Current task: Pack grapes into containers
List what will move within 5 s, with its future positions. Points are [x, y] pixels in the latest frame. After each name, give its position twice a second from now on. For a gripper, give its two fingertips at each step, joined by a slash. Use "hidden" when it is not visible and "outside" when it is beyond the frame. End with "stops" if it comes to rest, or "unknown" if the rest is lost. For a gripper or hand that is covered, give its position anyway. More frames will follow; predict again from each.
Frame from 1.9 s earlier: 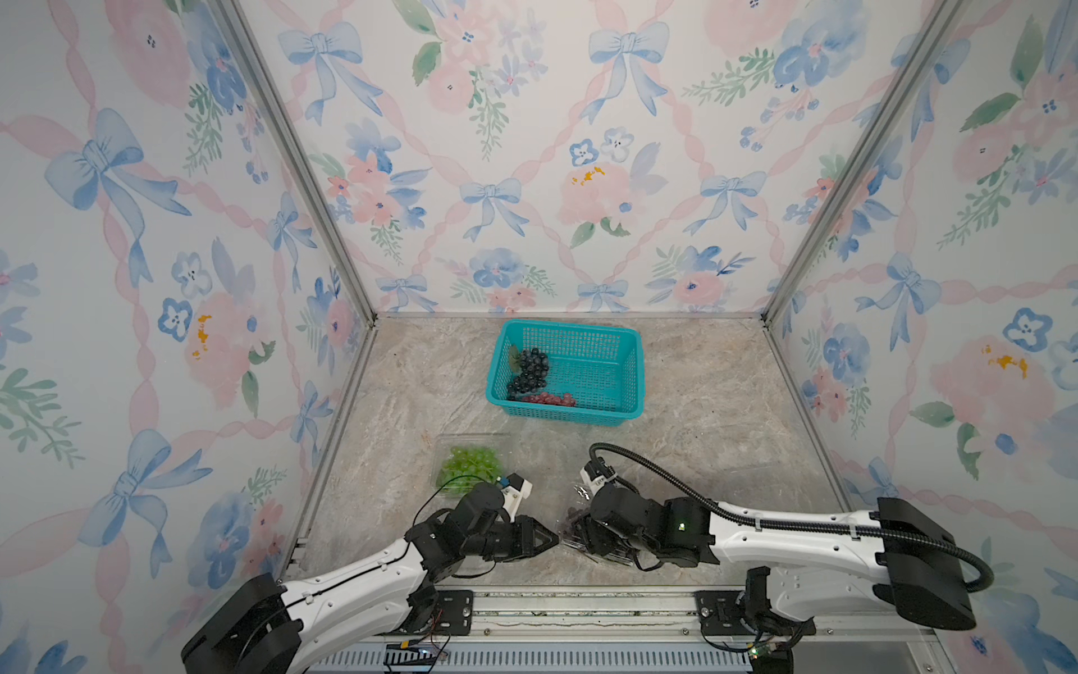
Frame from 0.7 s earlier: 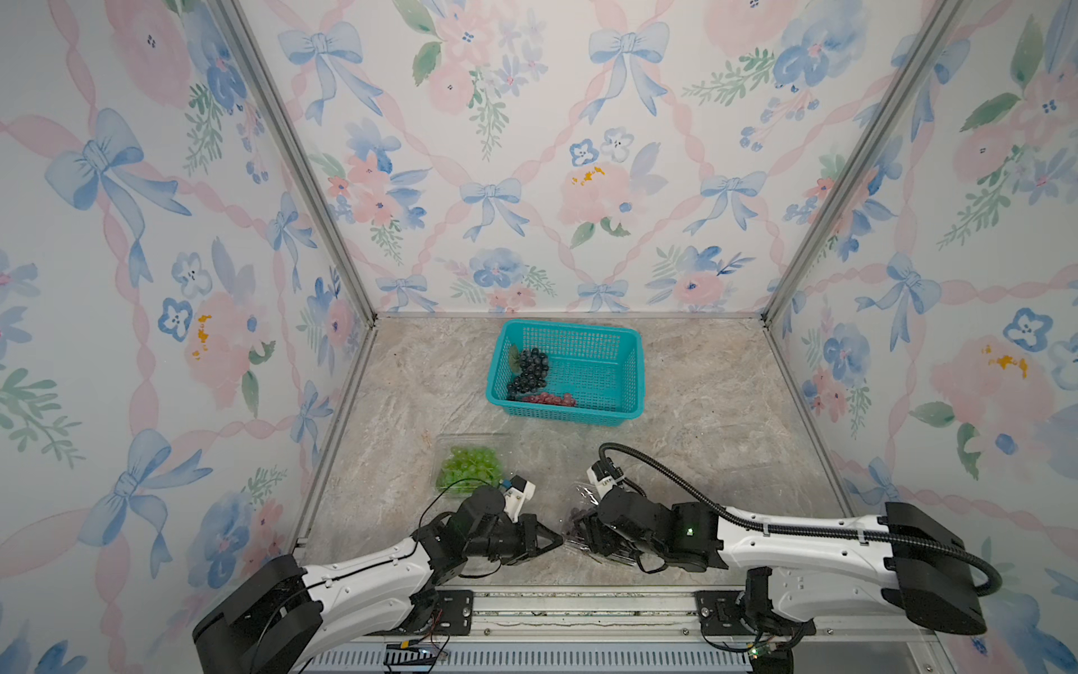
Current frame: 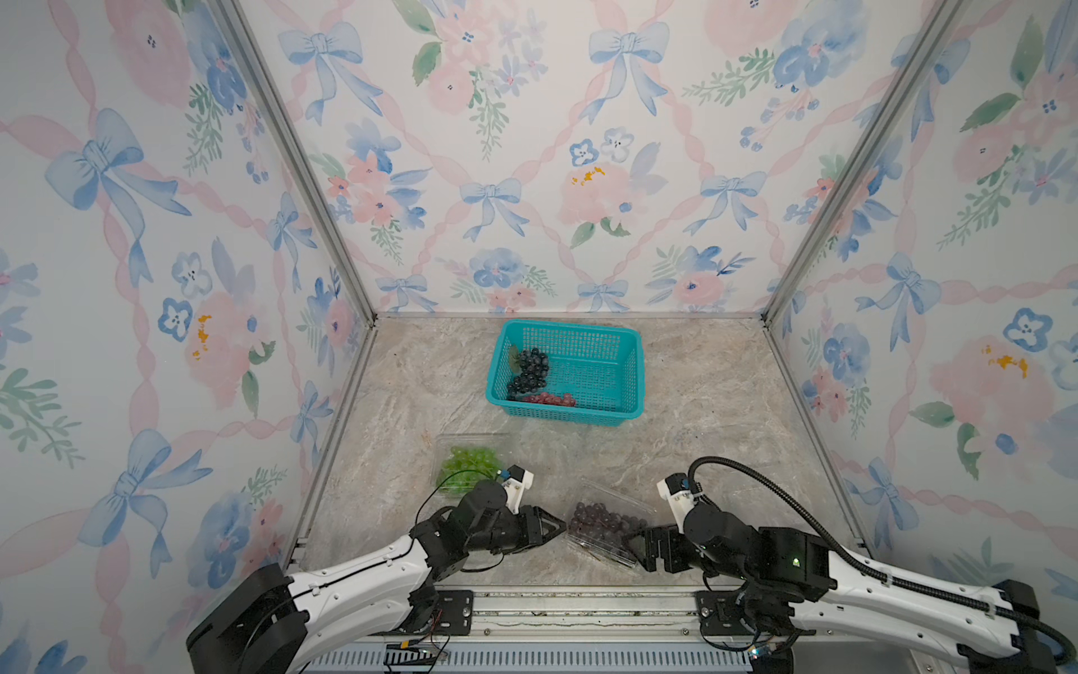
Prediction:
clear container of purple grapes: [606, 526] [596, 521] [576, 514] [571, 512] [570, 511] [567, 509] [564, 507] [563, 506] [560, 504] [547, 504] [532, 505]
clear container of green grapes: [470, 467] [470, 467] [470, 467] [470, 467] [470, 467] [470, 467] [470, 467] [470, 467] [470, 467] [459, 467] [445, 467]
robot's left gripper: [556, 531]/[565, 527] [557, 518]/[568, 514] [560, 490]/[571, 487] [582, 497]/[595, 496] [587, 500]/[599, 500] [588, 499]/[600, 499] [588, 499]/[600, 499] [588, 499]/[600, 499] [589, 498]/[600, 498] [577, 479]/[590, 478] [547, 458]/[560, 455]
robot's right gripper: [624, 542]/[658, 536] [608, 545]/[641, 544] [588, 503]/[618, 506] [617, 523]/[626, 524] [614, 530]/[621, 531] [607, 533]/[611, 534] [604, 533]/[607, 533] [602, 531]/[607, 532] [594, 532]/[597, 533] [601, 507]/[627, 509] [549, 508]/[581, 500]

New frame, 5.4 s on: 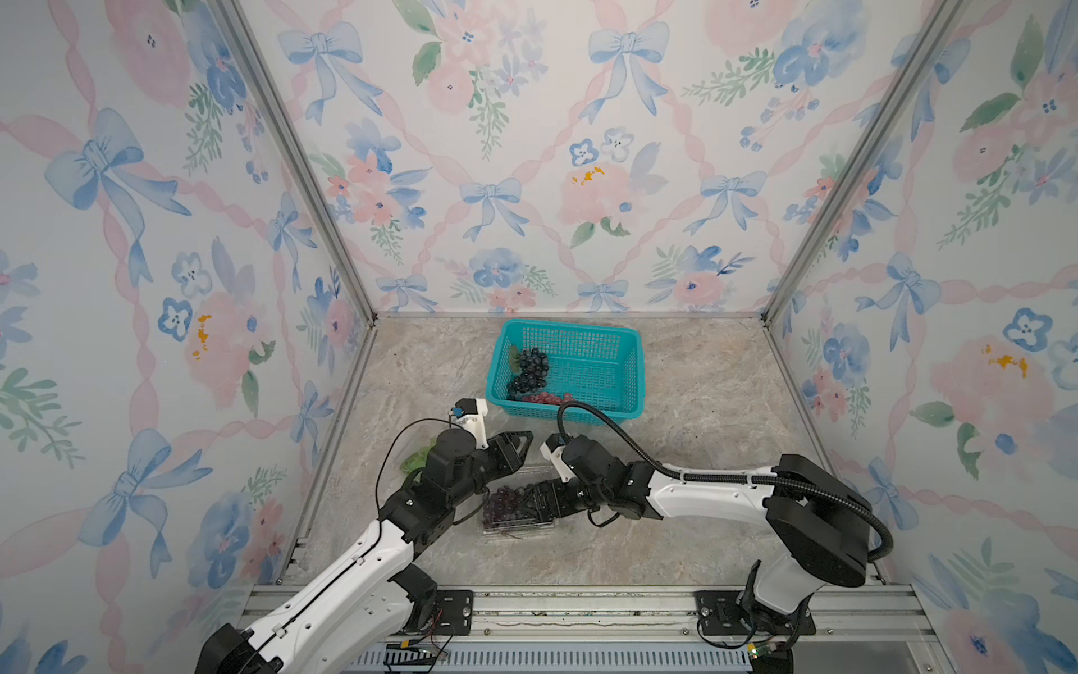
clear plastic clamshell container: [756, 502] [756, 502] [756, 502] [756, 502] [735, 498] [686, 491] [614, 488] [598, 486] stops
robot's left gripper: [520, 440]/[532, 435] [513, 434]/[525, 428] [565, 432]/[580, 430] [575, 427]/[588, 425] [575, 420]/[588, 418] [560, 416]/[572, 413] [534, 410]/[546, 405] stops
robot's right gripper: [521, 508]/[552, 499] [512, 495]/[542, 490] [631, 455]/[667, 459] [712, 487]/[745, 503] [704, 482]/[734, 495] [659, 481]/[664, 481] [587, 491]/[592, 491] [566, 505]/[586, 501] [618, 476]/[641, 478] [647, 489]/[673, 492] [627, 501]/[653, 501]

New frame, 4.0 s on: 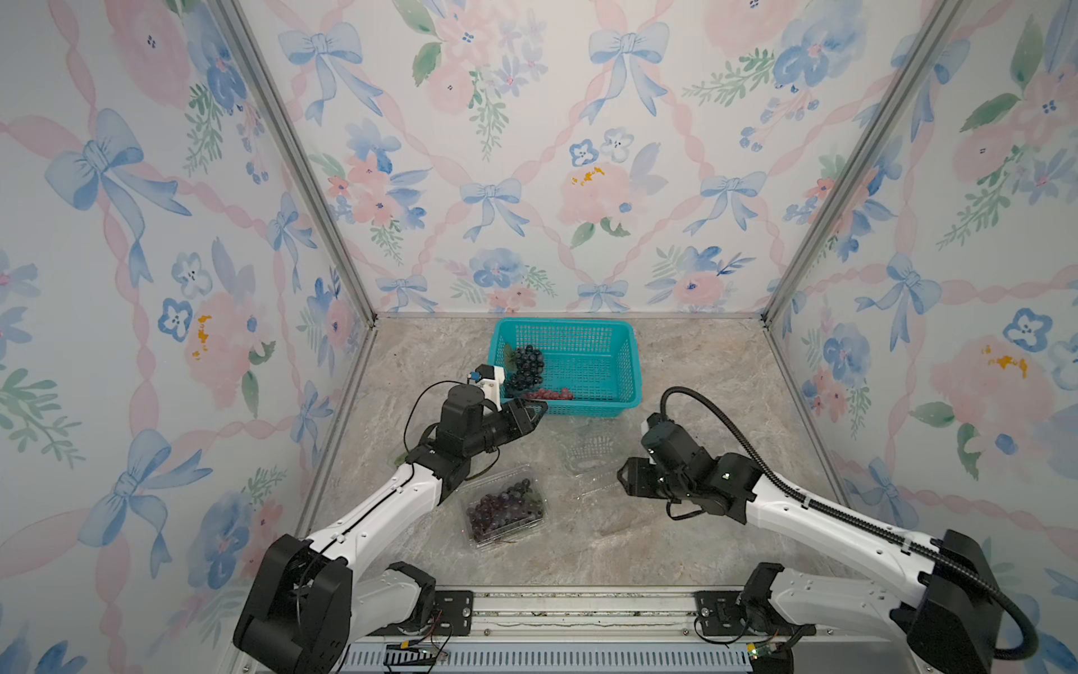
robot's left gripper: [535, 411]/[547, 406] [539, 409]/[550, 403] [539, 409]/[550, 403] [533, 400]/[547, 393] [515, 367]/[534, 355] [510, 364]/[528, 351] [511, 366]/[528, 353] [510, 366]/[527, 353] [509, 367]/[526, 354] [506, 372]/[522, 359] [505, 375]/[522, 361]
robot's right gripper: [618, 476]/[641, 478] [647, 489]/[673, 492] [627, 501]/[653, 501] [628, 485]/[660, 487] [579, 364]/[609, 366] [535, 333]/[556, 338] [533, 348]/[550, 354] [534, 349]/[545, 354] [534, 351]/[542, 355] stops

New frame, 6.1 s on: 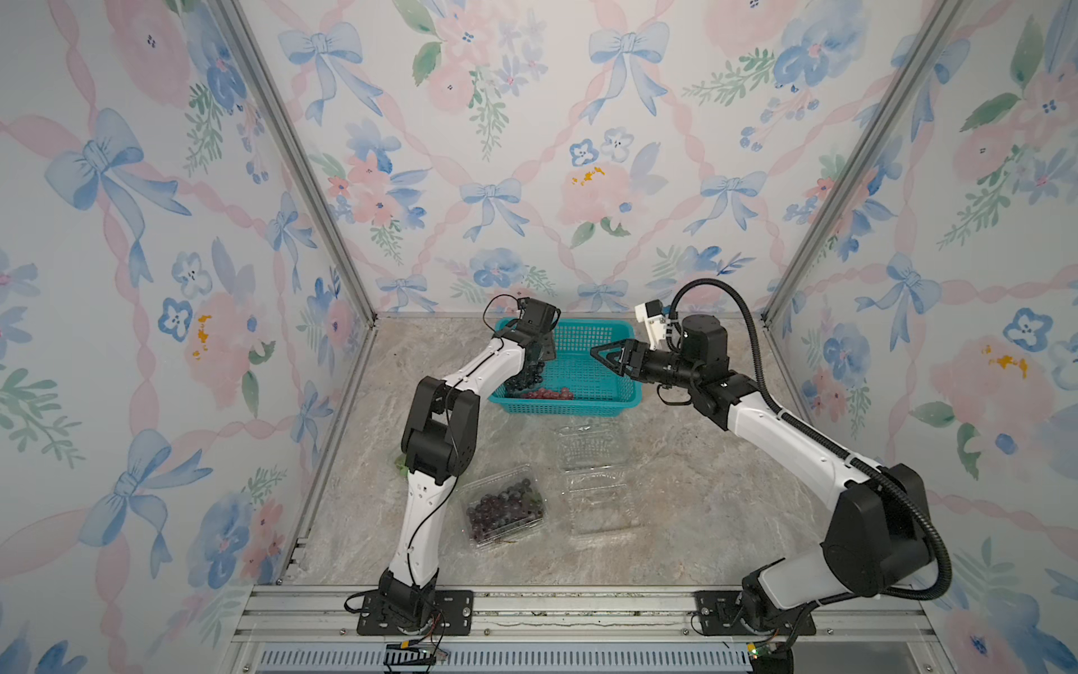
black grape bunch: [526, 369] [526, 370] [527, 371] [534, 350] [556, 375] [578, 450] [598, 488] [611, 502] stops
robot's left gripper: [522, 349]/[546, 346] [517, 359]/[541, 356] [533, 358]/[538, 357] [547, 319]/[553, 318] [565, 347]/[571, 348] [594, 442]/[600, 444] [611, 476]/[617, 479] [613, 477]/[636, 489] [615, 476]/[635, 485] [567, 386]/[598, 384] [553, 350]/[582, 347]
robot's right gripper: [593, 350]/[607, 356] [598, 359]/[613, 364] [597, 361]/[613, 367] [611, 364]/[628, 369] [632, 384]/[651, 388] [654, 426]/[676, 427] [656, 444]/[680, 445] [660, 457]/[686, 461] [656, 475]/[681, 482] [619, 438]/[650, 434] [616, 383]/[642, 389]

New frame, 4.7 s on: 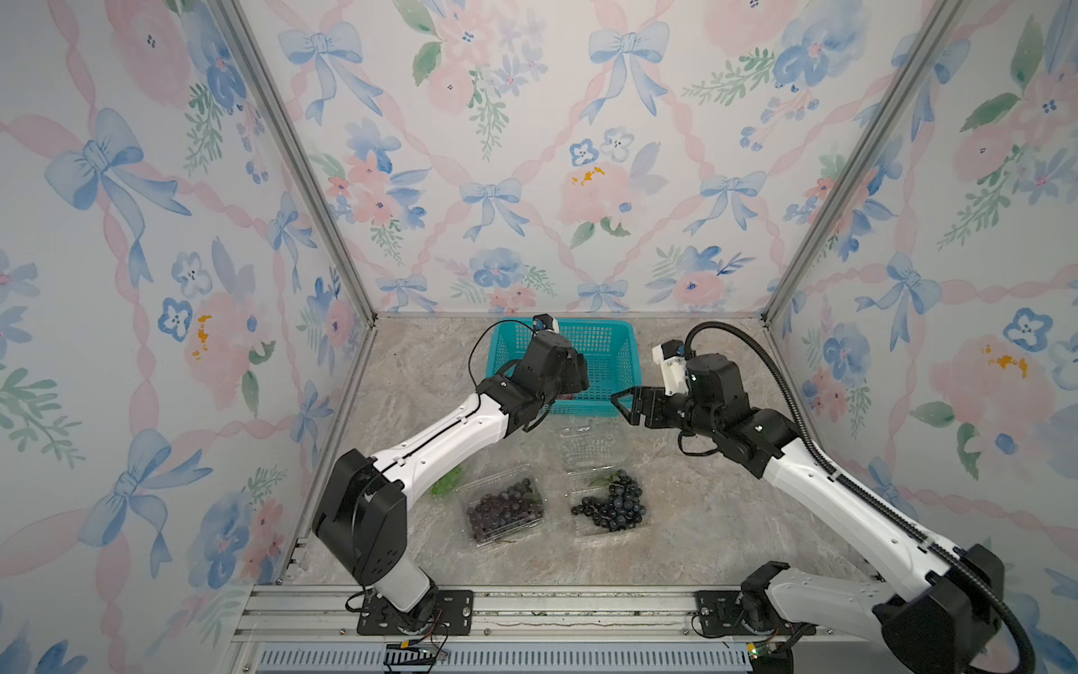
robot's left gripper: [555, 367]/[586, 363] [547, 361]/[574, 359] [535, 340]/[565, 334] [527, 344]/[559, 330] [541, 335]/[578, 312] [540, 328]/[576, 303] [541, 329]/[578, 304] [530, 343]/[565, 318] [517, 359]/[552, 335] [512, 370]/[543, 345] [509, 371]/[539, 346]
robot's right gripper: [614, 398]/[643, 398] [616, 380]/[640, 387] [584, 354]/[608, 359] [556, 358]/[582, 358] [555, 384]/[576, 382] [554, 394]/[573, 392] [550, 394]/[576, 391] [547, 392]/[573, 390] [555, 395]/[566, 394] stops

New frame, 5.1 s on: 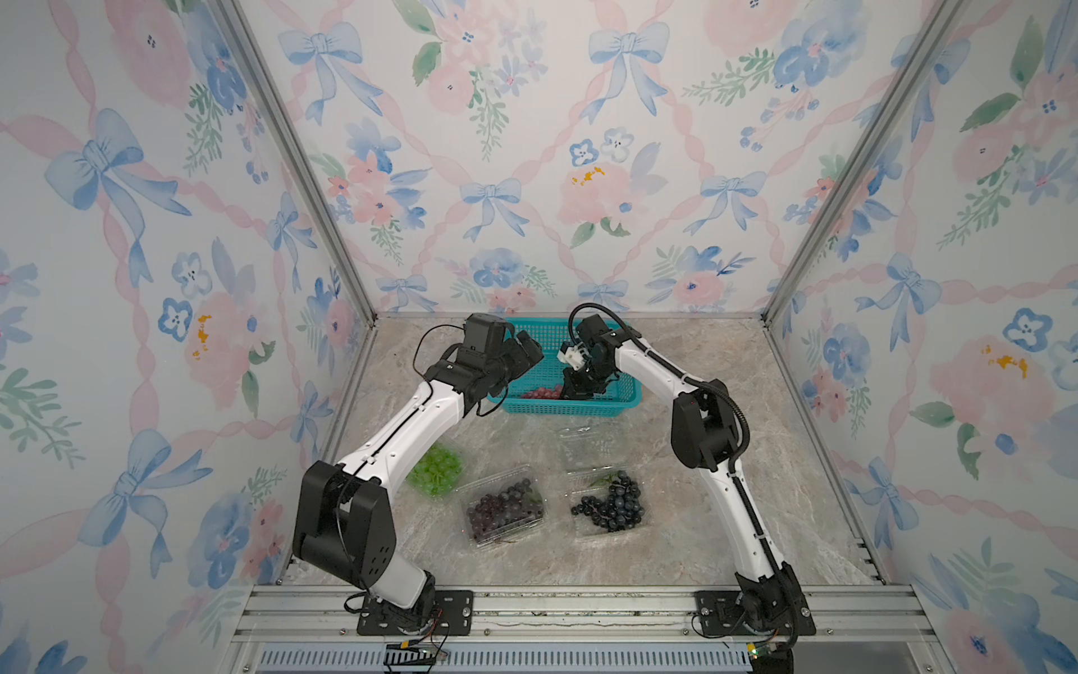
red grape bunch: [547, 396] [558, 386] [575, 368] [600, 419] [603, 480] [595, 489] [598, 492] [600, 494] [608, 495] stops
robot's left gripper: [509, 372]/[539, 347] [510, 373]/[540, 347] [509, 369]/[540, 344] [496, 372]/[529, 350] [519, 389]/[556, 372] [519, 392]/[555, 376] [535, 406]/[573, 395] [585, 454]/[589, 454] [598, 477]/[599, 477] [594, 488]/[595, 488] [594, 489]/[595, 489]
robot's right gripper: [562, 400]/[563, 400] [570, 383]/[571, 383] [584, 354]/[585, 354] [619, 420]/[620, 420] [619, 491]/[620, 490] [605, 489]/[606, 488] [616, 496]/[619, 495] [623, 499]/[639, 495] [634, 485]/[636, 485] [616, 479]/[617, 479] [613, 489]/[614, 489]

